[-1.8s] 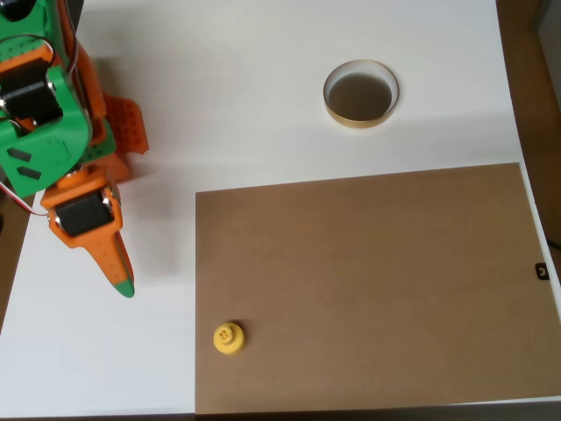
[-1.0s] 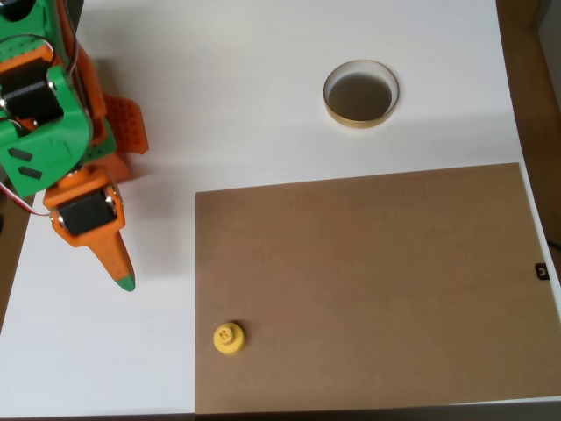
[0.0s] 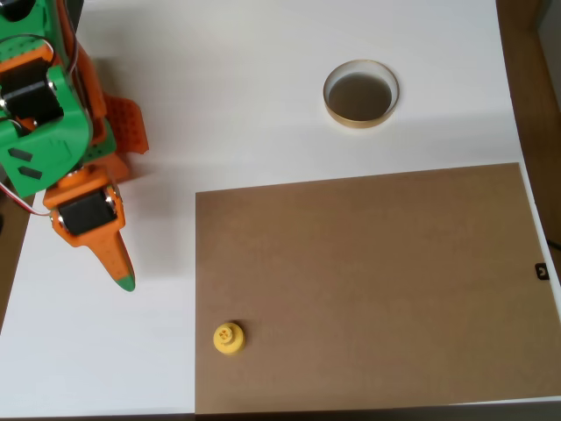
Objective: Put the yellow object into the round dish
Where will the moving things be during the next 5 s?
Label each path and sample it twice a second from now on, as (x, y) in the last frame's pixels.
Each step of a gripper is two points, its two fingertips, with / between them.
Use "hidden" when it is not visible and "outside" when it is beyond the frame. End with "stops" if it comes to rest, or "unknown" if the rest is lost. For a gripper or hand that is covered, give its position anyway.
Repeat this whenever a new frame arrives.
gripper: (132, 289)/(132, 289) (132, 289)/(132, 289) (132, 289)/(132, 289) (132, 289)/(132, 289) (132, 289)/(132, 289) (137, 287)/(137, 287) (144, 284)/(146, 286) (143, 281)/(149, 290) (159, 278)/(173, 293) (176, 285)/(196, 307) (194, 296)/(221, 328)

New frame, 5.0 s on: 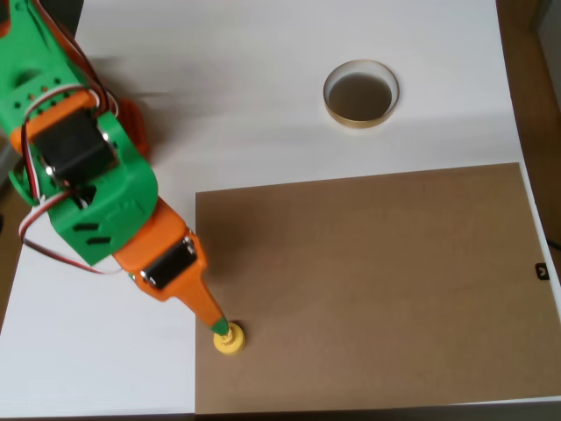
yellow stepped cylinder: (229, 338) (229, 338) hidden hidden hidden (233, 333) (236, 278) (245, 197) (255, 133) (275, 96) (299, 79)
gripper: (194, 296)/(221, 328) (210, 317)/(240, 353) (218, 326)/(246, 360) (220, 325)/(244, 356) (220, 332)/(231, 347) (223, 335)/(234, 350) (232, 283)/(245, 294) (245, 203)/(261, 205) (253, 137)/(272, 132) (268, 112)/(286, 106) (292, 89)/(309, 81)

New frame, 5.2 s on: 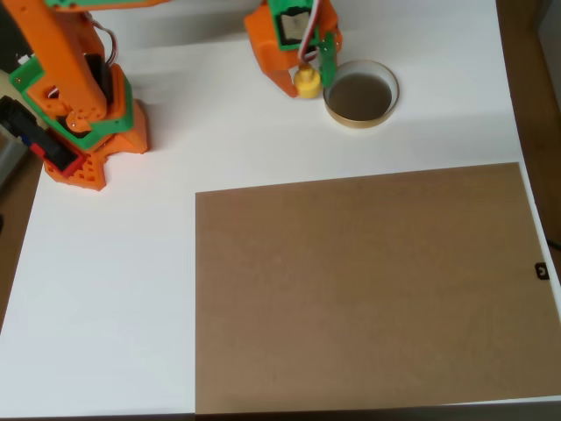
yellow stepped cylinder: (307, 81) (334, 82) (347, 69) (353, 85) (359, 100) stops
gripper: (299, 96)/(315, 89) (326, 97)/(342, 91) (340, 84)/(355, 77) (350, 102)/(365, 96) (352, 97)/(382, 84) (353, 101)/(389, 87) (333, 112)/(377, 97) (259, 210)/(302, 212) (177, 281)/(200, 303) (163, 277)/(182, 300) (131, 269)/(139, 287)

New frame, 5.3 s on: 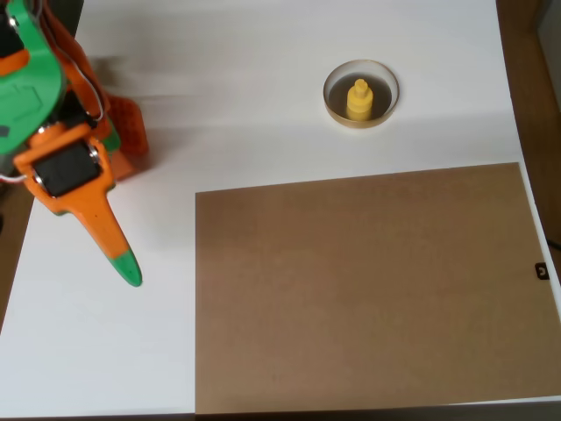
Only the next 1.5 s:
gripper: (130, 273)/(138, 288) (164, 269)/(180, 284) (144, 279)/(153, 297) (150, 279)/(161, 300)

